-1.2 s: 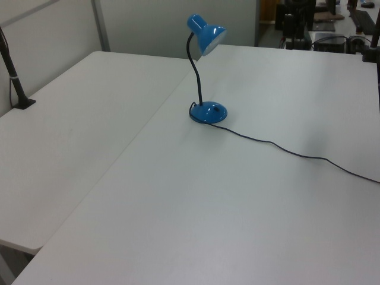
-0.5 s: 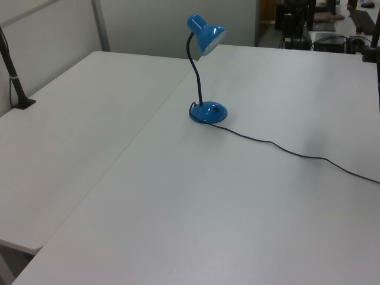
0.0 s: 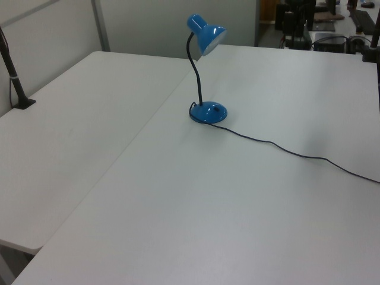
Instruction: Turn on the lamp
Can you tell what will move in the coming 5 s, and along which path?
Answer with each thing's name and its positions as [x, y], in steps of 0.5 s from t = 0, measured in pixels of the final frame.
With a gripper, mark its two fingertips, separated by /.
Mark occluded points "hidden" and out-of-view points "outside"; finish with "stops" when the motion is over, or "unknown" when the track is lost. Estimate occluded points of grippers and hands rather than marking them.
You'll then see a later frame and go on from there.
gripper: [298, 37]/[289, 46] [296, 44]/[291, 50] [273, 58]/[273, 58] [246, 78]/[246, 78] [235, 96]/[234, 96] [225, 96]/[225, 97] [215, 101]/[215, 101] [213, 108]/[213, 108] [212, 107]/[212, 107] [217, 92]/[216, 93] [260, 78]/[257, 81]

